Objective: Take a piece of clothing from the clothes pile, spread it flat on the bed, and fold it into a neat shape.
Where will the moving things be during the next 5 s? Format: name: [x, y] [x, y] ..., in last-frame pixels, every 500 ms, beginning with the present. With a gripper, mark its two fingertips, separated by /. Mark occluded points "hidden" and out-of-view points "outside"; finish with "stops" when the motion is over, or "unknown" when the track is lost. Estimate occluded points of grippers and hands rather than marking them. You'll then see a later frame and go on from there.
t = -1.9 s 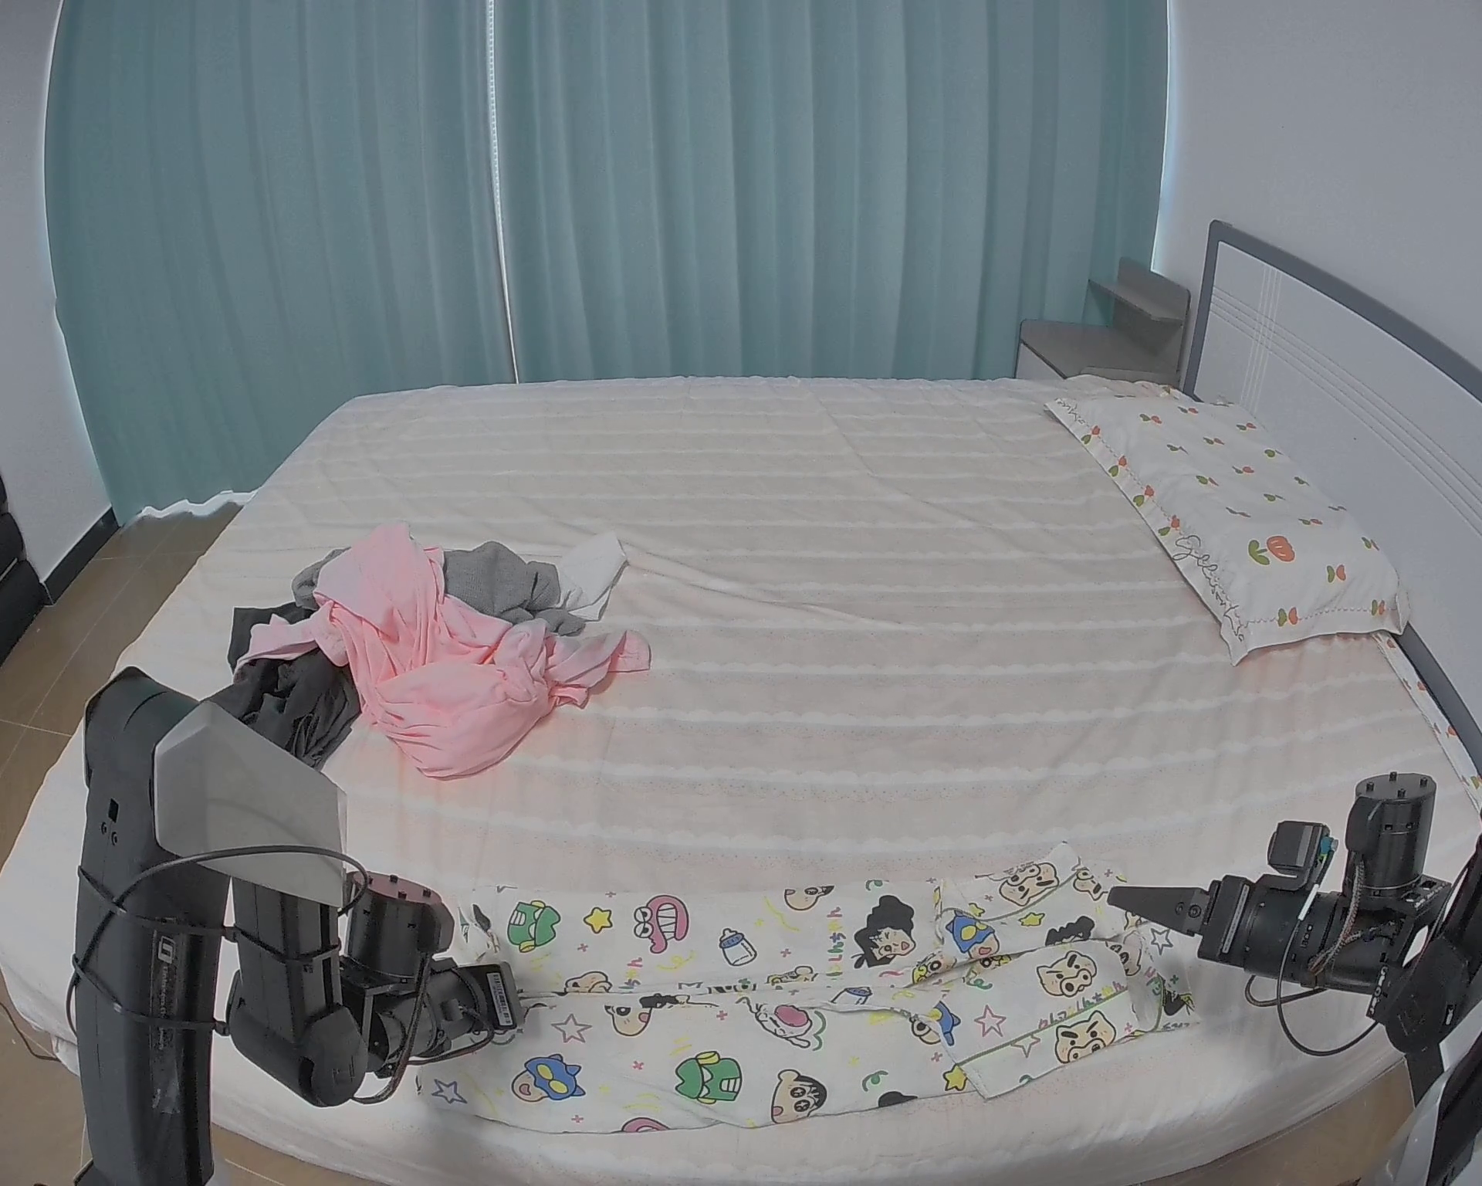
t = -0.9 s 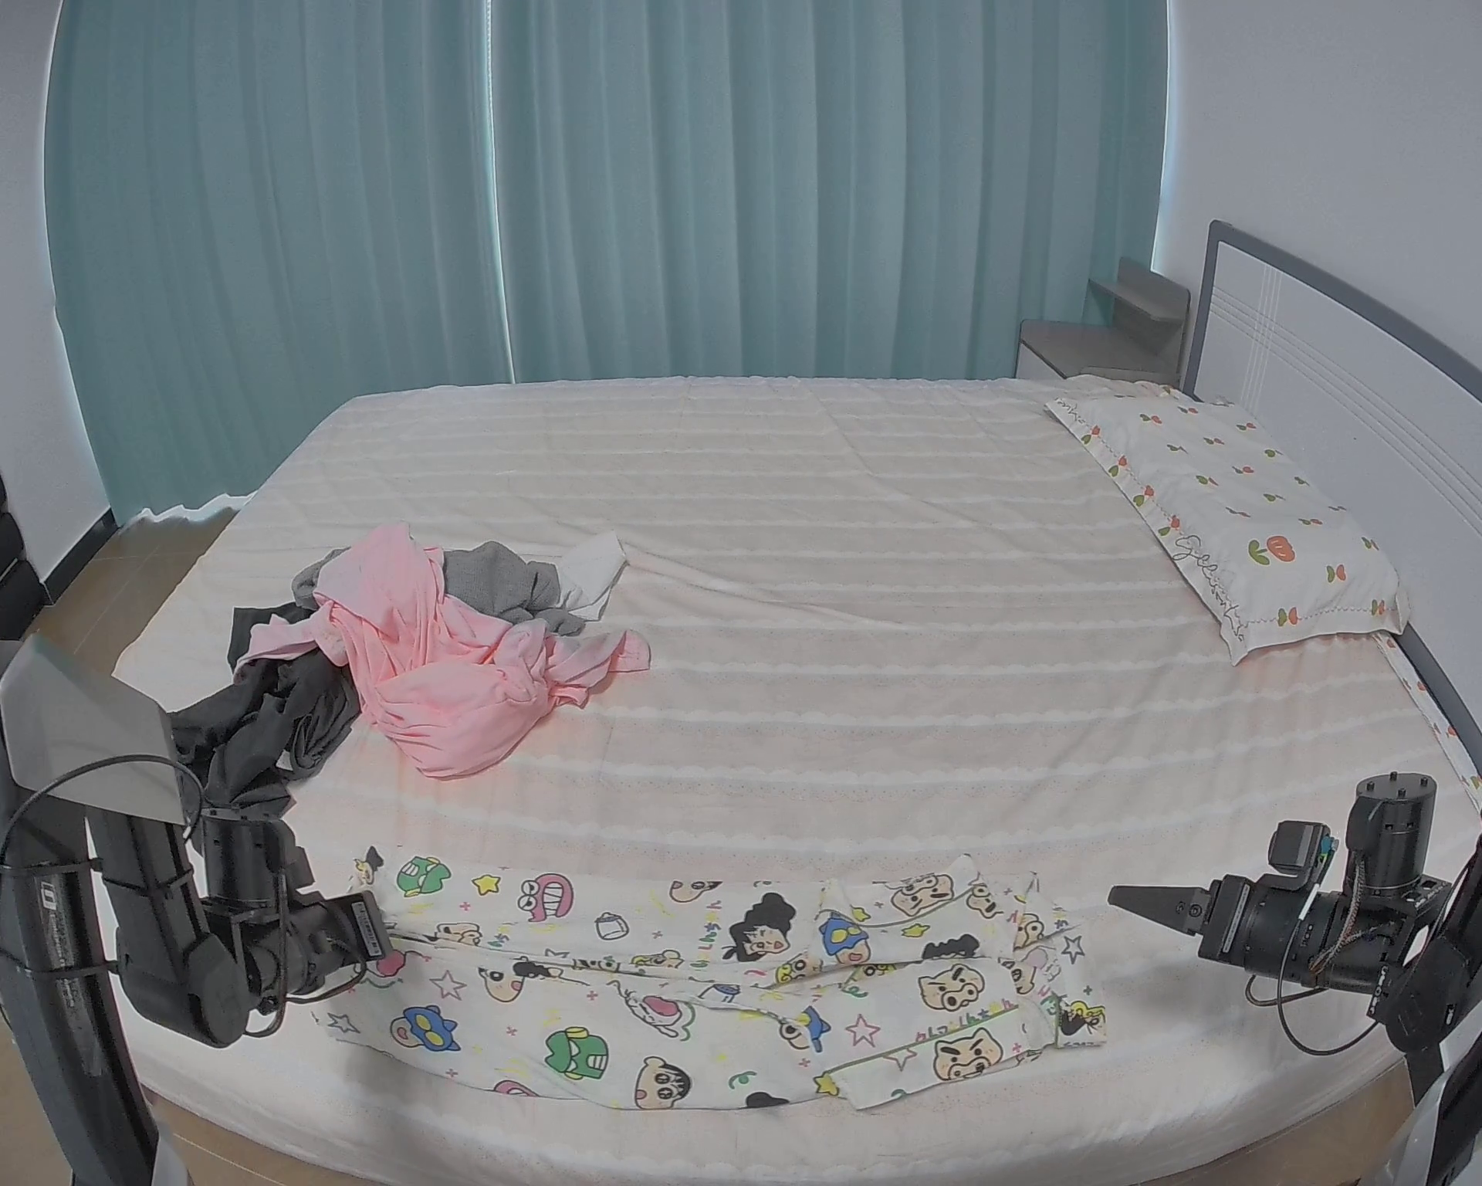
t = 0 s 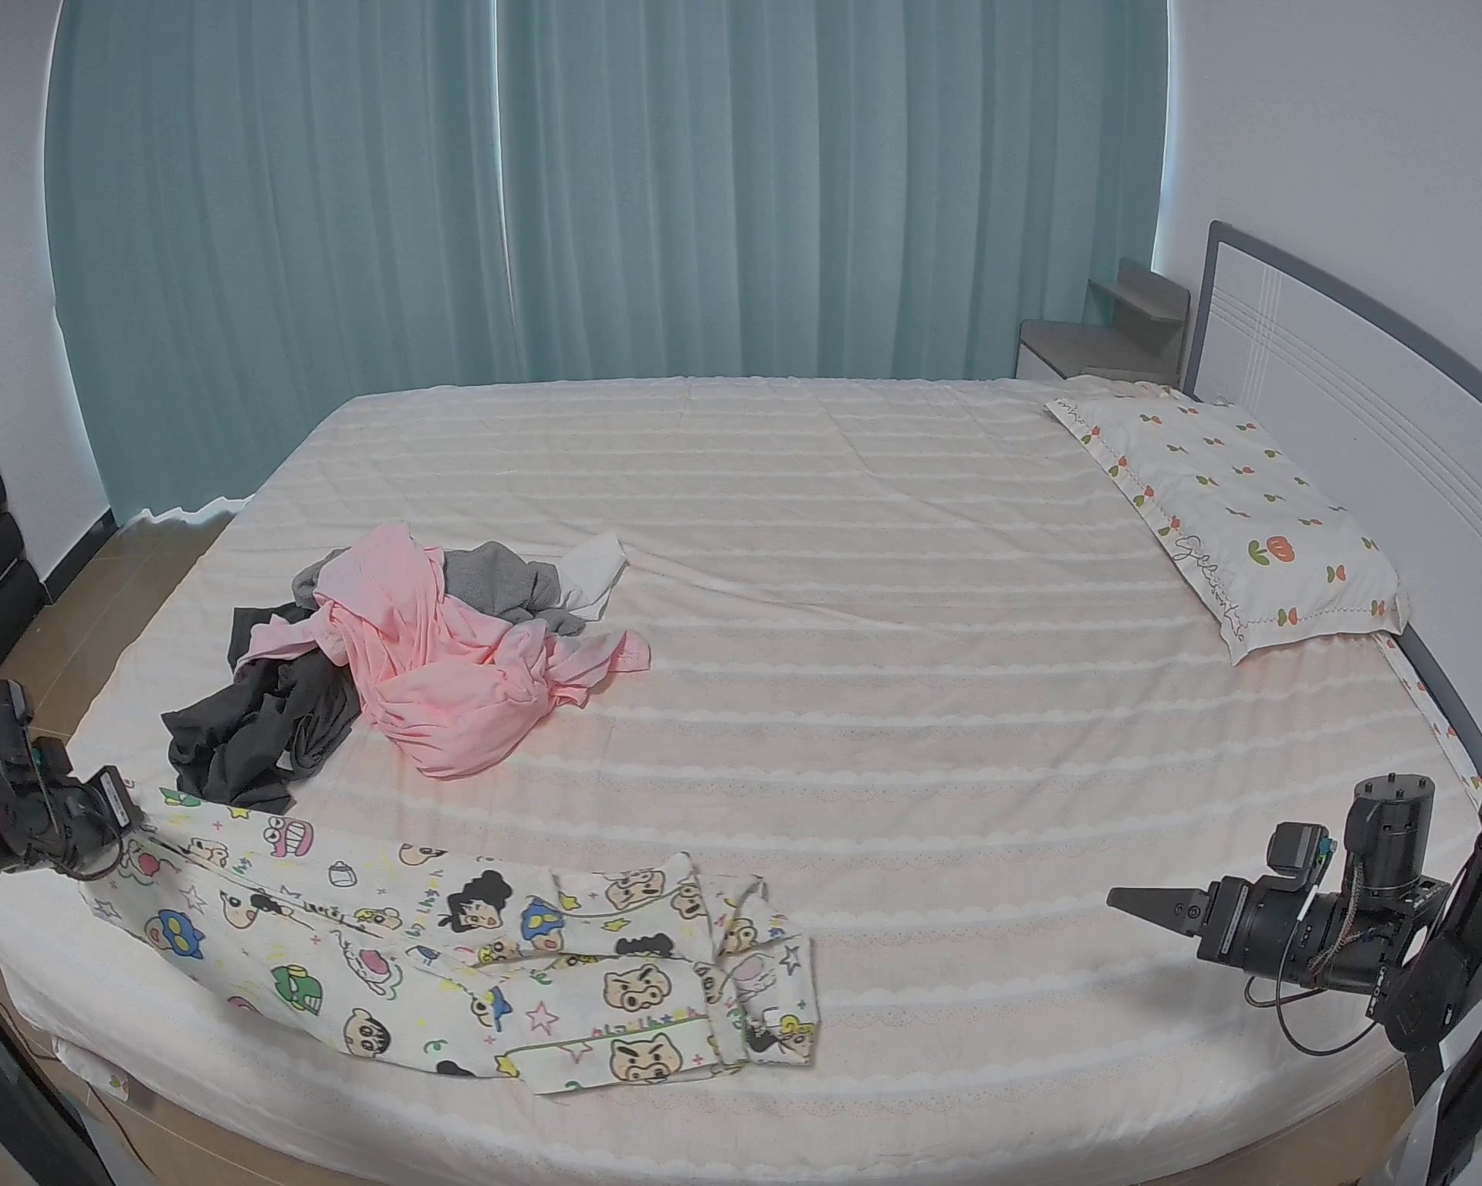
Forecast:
white cartoon-print shirt: [452, 947] [445, 954] [498, 961] [556, 967] [578, 970] [583, 969] [583, 968] [600, 957] [627, 938] [685, 929] [739, 936]
robot's left gripper: [127, 812]/[131, 809] [170, 803]/[175, 801] [348, 815]/[356, 813] [568, 870]/[577, 868] [637, 870]/[645, 868] [597, 902]/[718, 866] [549, 920]/[675, 875] [526, 930]/[649, 873] [524, 900]/[628, 829] [495, 885]/[581, 806] [503, 899]/[578, 812]
robot's right gripper: [1113, 896]/[1169, 916] [1113, 897]/[1169, 917] [1113, 897]/[1169, 917] [1111, 901]/[1167, 922] [1109, 905]/[1165, 925] [1107, 909]/[1164, 928] [1106, 912]/[1163, 931] [1104, 919]/[1162, 938] [1101, 921]/[1159, 939] [1073, 936]/[1135, 947] [905, 997]/[989, 997]

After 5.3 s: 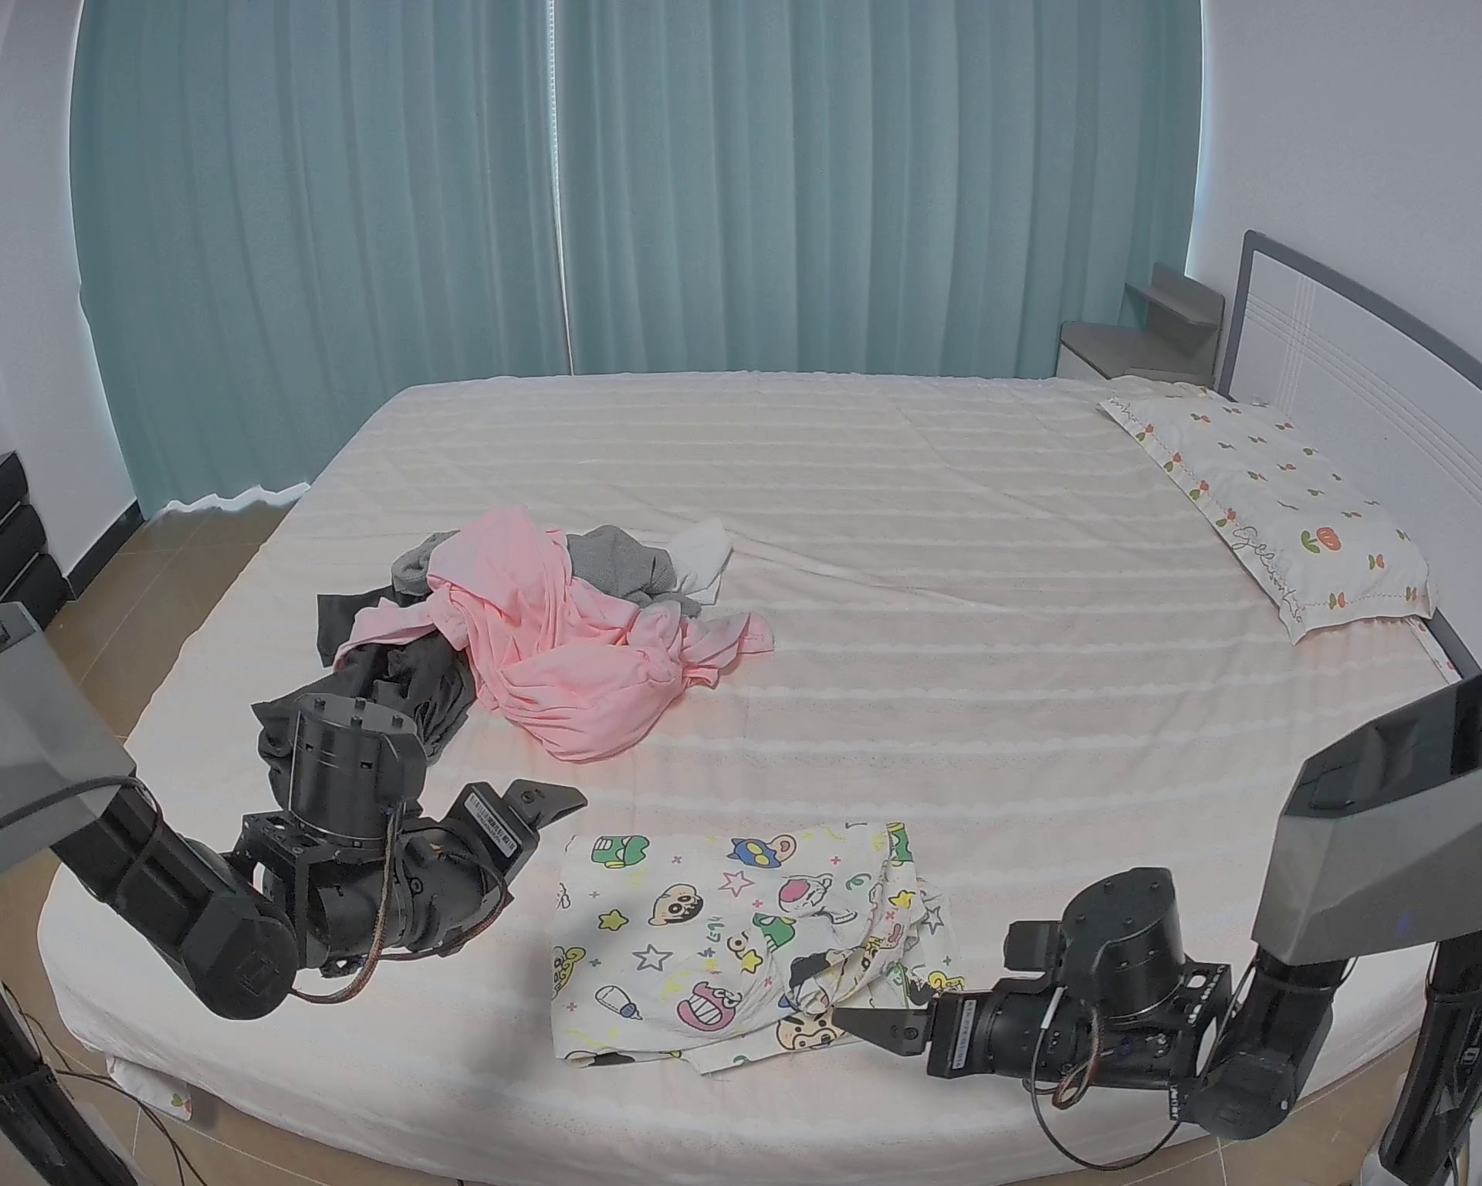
robot's left gripper: [507, 896]/[576, 806] [505, 903]/[575, 815] [504, 902]/[572, 814] [502, 903]/[571, 815] [501, 904]/[570, 817] [501, 905]/[570, 818] [502, 908]/[571, 822] [508, 918]/[577, 832] [518, 928]/[584, 846] stops
robot's right gripper: [832, 1013]/[924, 1010] [776, 1004]/[873, 1007] [762, 967]/[859, 981] [823, 974]/[828, 974] [905, 991]/[910, 991] [955, 1008]/[960, 1008] [931, 944]/[1020, 944] [865, 838]/[951, 851] [843, 856]/[925, 870] [863, 855]/[883, 858] [916, 818]/[920, 819]

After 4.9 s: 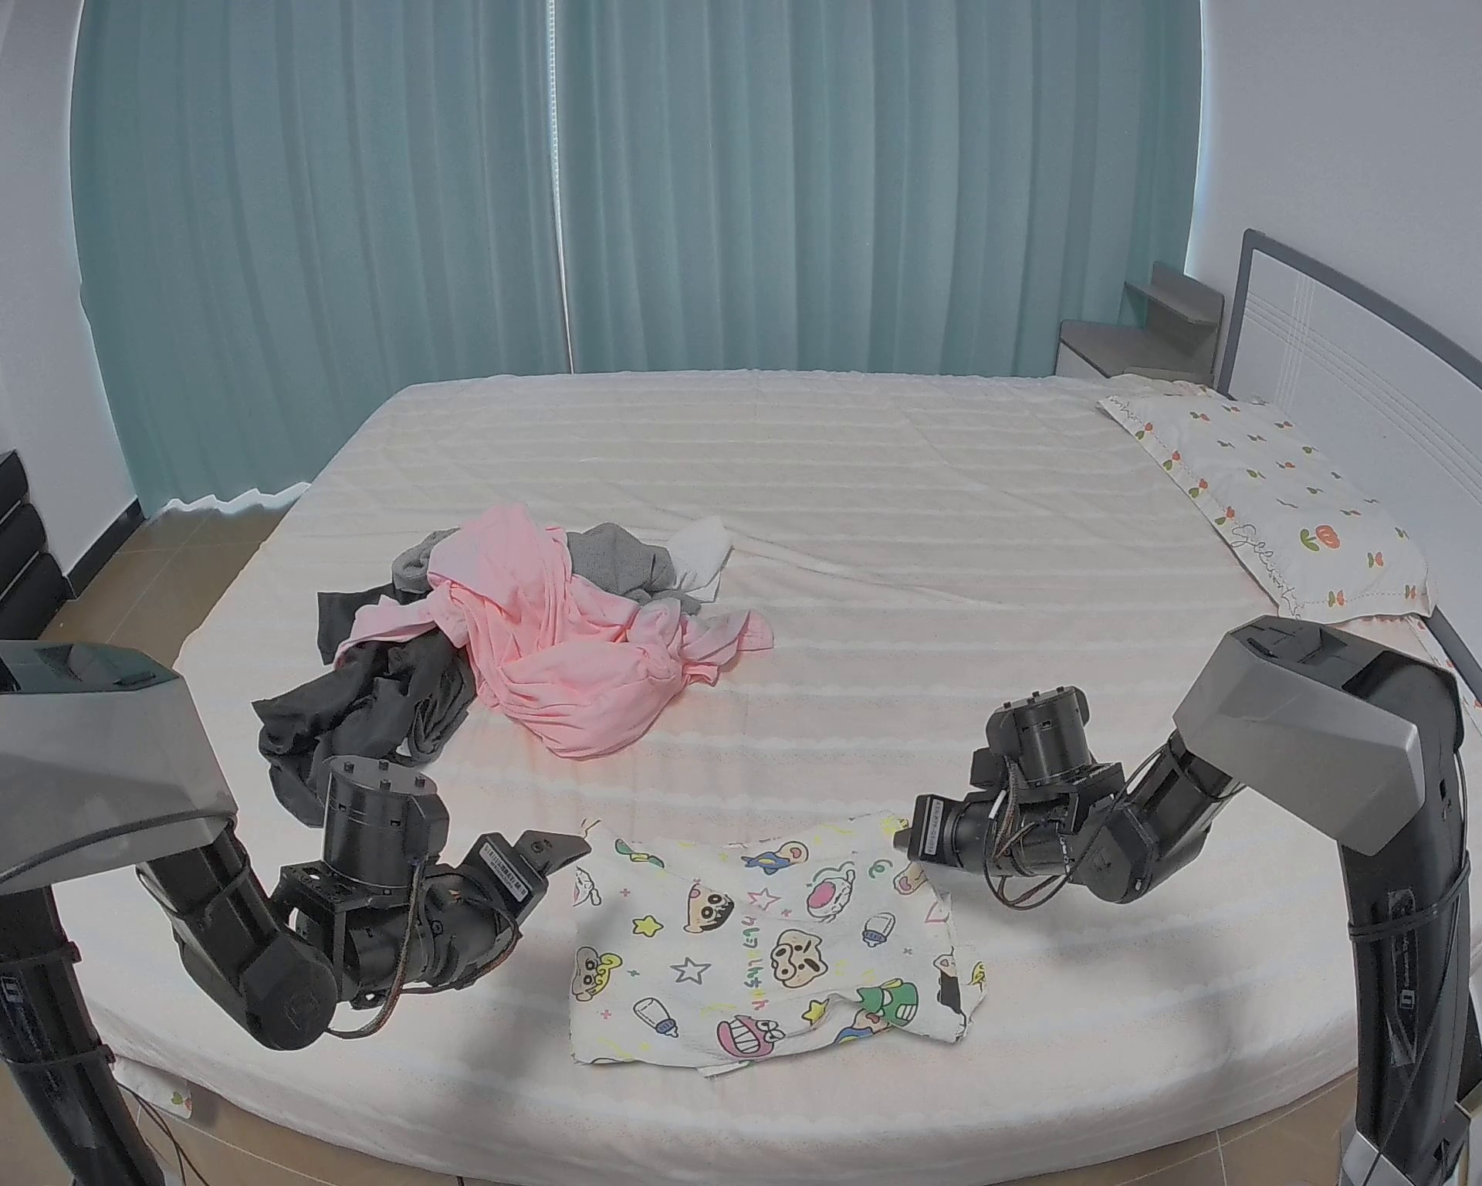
white cartoon-print shirt: [769, 943] [768, 940] [767, 937] [767, 938] [768, 945] [769, 955] [768, 980] [767, 1005] [769, 1016] stops
robot's left gripper: [517, 931]/[582, 850] [516, 931]/[582, 851] [517, 930]/[582, 850] [517, 930]/[583, 850] [518, 927]/[581, 844] [513, 920]/[568, 832] [516, 931]/[573, 846] [518, 935]/[576, 852] [518, 936]/[576, 854] [518, 942]/[583, 865] [528, 996]/[617, 948]
robot's right gripper: [906, 829]/[909, 830] [920, 789]/[923, 790] [925, 776]/[928, 777] [927, 772]/[930, 773] [968, 842]/[971, 843] [993, 899]/[996, 900] [955, 996]/[1012, 986] [929, 1059]/[995, 1027] [967, 1067]/[972, 1064] [977, 1078]/[987, 1072] [953, 1042]/[1028, 1000]

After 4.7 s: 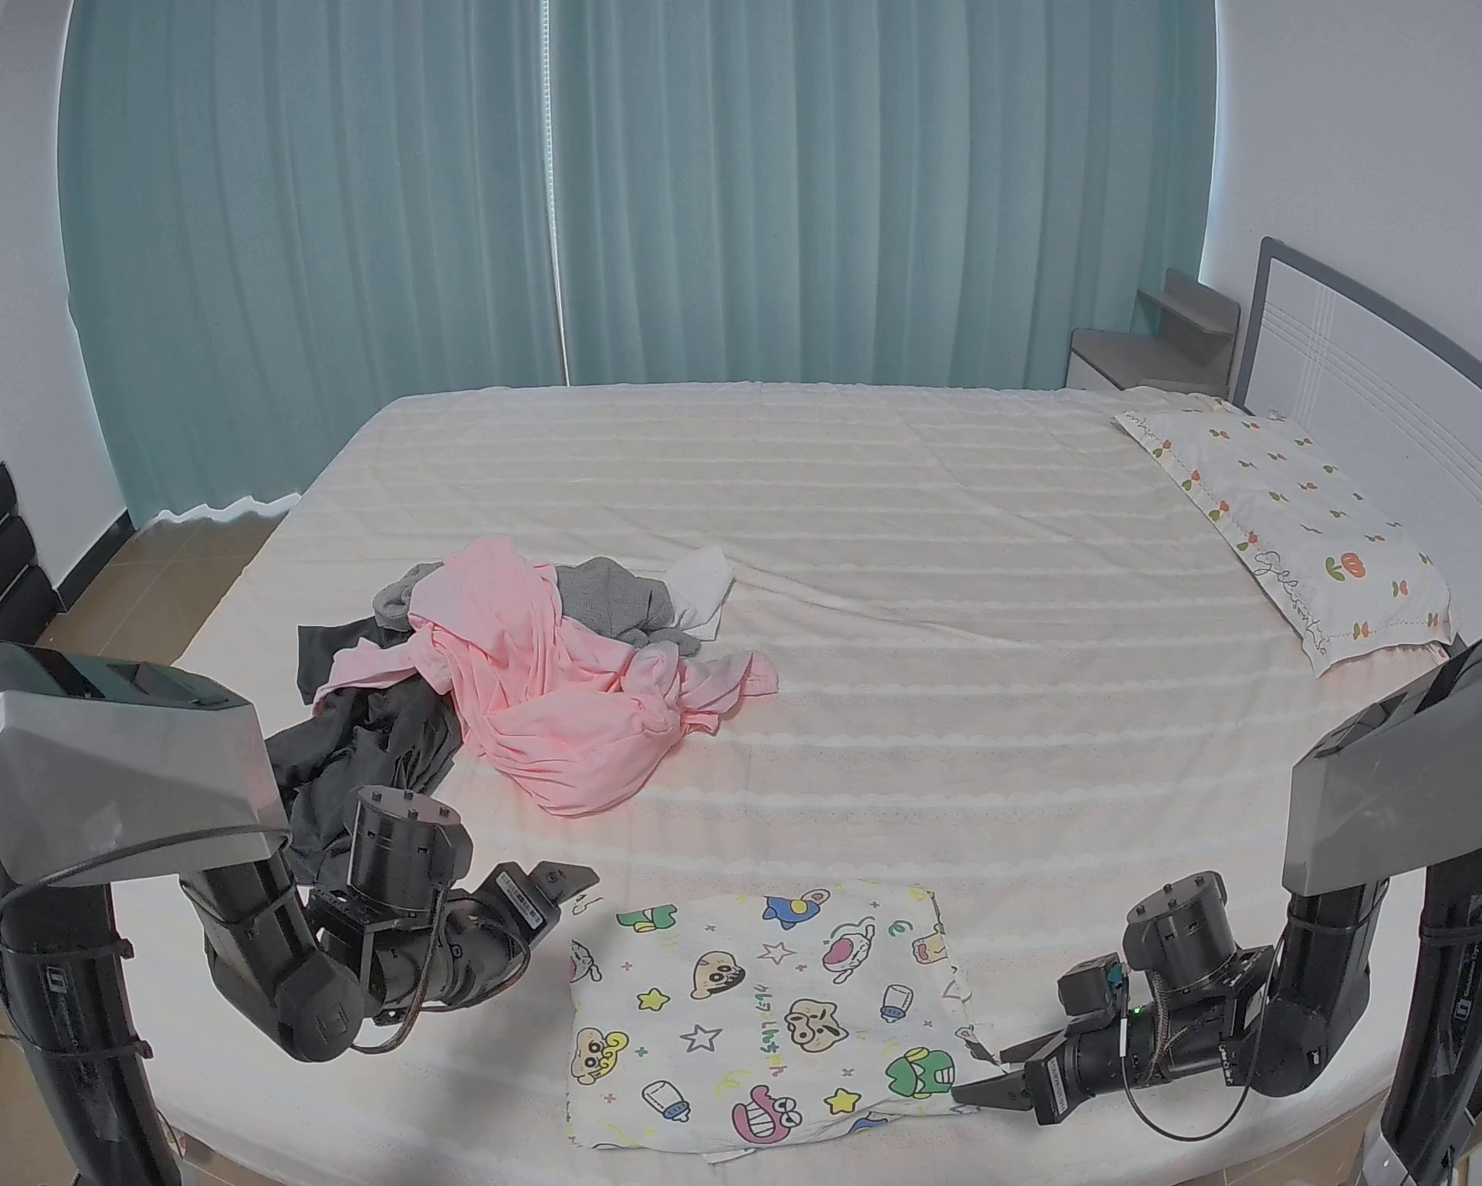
robot's left gripper: [523, 956]/[595, 886] [540, 995]/[634, 955] [573, 1015]/[673, 987] [585, 1018]/[685, 992] [630, 1013]/[646, 1008] [632, 998]/[640, 995] [632, 996]/[640, 994] [621, 975]/[629, 973] [615, 971]/[623, 968] [605, 963]/[613, 960] [599, 956]/[606, 953]
robot's right gripper: [952, 1090]/[1009, 1050] [933, 1008]/[1009, 976] [889, 1005]/[974, 975] [873, 1014]/[958, 982] [898, 1004]/[906, 1001] [897, 984]/[902, 983] [897, 984]/[902, 983] [893, 975]/[899, 974] stops

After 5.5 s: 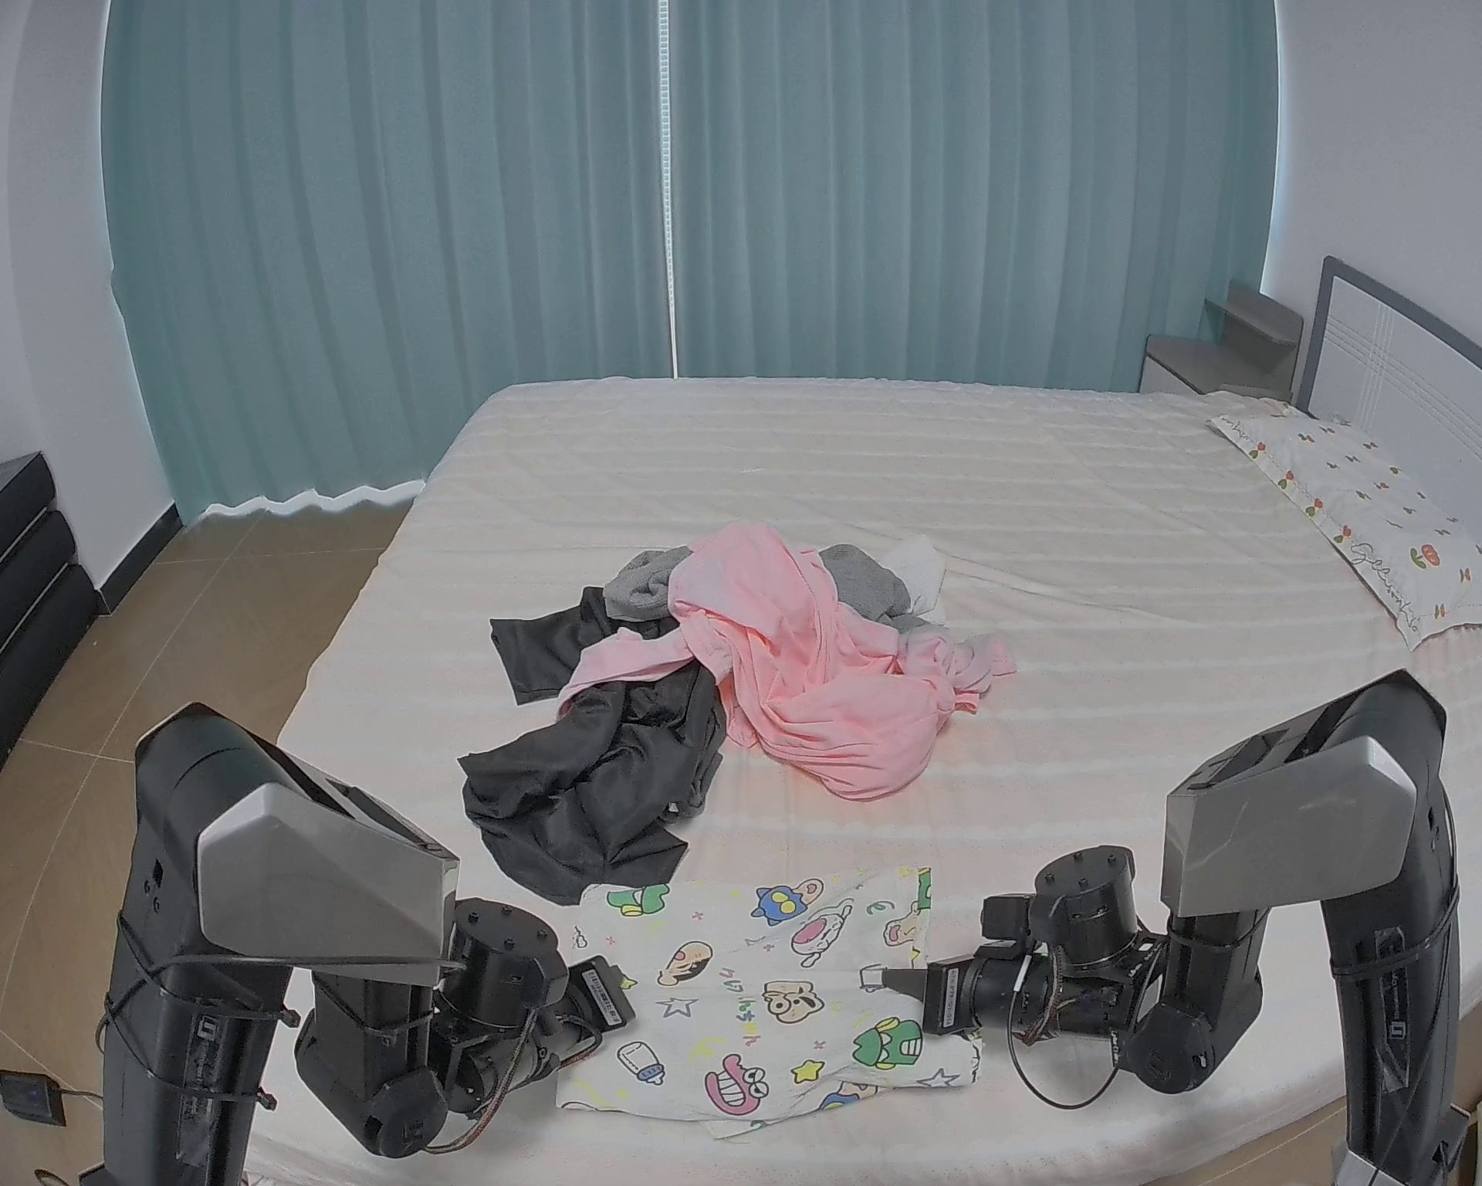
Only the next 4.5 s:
robot's left gripper: [591, 976]/[610, 970] [548, 996]/[639, 962] [535, 1000]/[626, 966] [520, 945]/[603, 897] [414, 807]/[504, 765] [241, 820]/[334, 800] [80, 905]/[173, 946] outside/[68, 957] [18, 976]/[116, 1012] [79, 990]/[188, 1056]
robot's right gripper: [891, 971]/[905, 968] [890, 1036]/[973, 1002] [942, 1080]/[1021, 1022] [971, 990]/[1053, 938] [1085, 839]/[1171, 812] [1235, 914]/[1309, 876] [1353, 996]/[1426, 941] [1404, 994]/outside [1406, 981]/outside [1391, 990]/[1477, 934]

